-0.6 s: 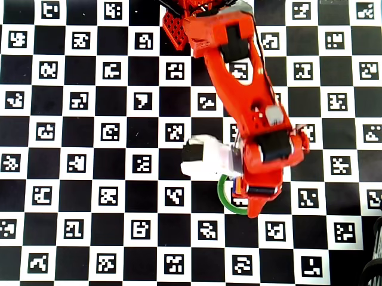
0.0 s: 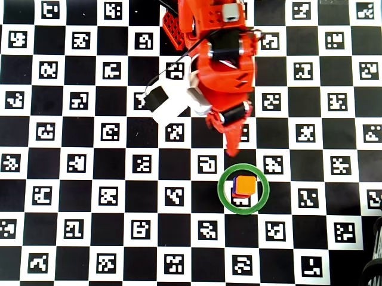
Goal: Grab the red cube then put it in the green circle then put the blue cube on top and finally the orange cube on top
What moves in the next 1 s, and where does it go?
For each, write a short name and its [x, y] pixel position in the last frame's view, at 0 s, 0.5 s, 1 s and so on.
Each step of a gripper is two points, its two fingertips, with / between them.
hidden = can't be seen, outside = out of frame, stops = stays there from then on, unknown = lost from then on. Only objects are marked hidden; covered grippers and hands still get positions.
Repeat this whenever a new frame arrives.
red robot gripper: [232, 156]/[212, 127] [203, 132]/[194, 121] [203, 110]/[198, 108]

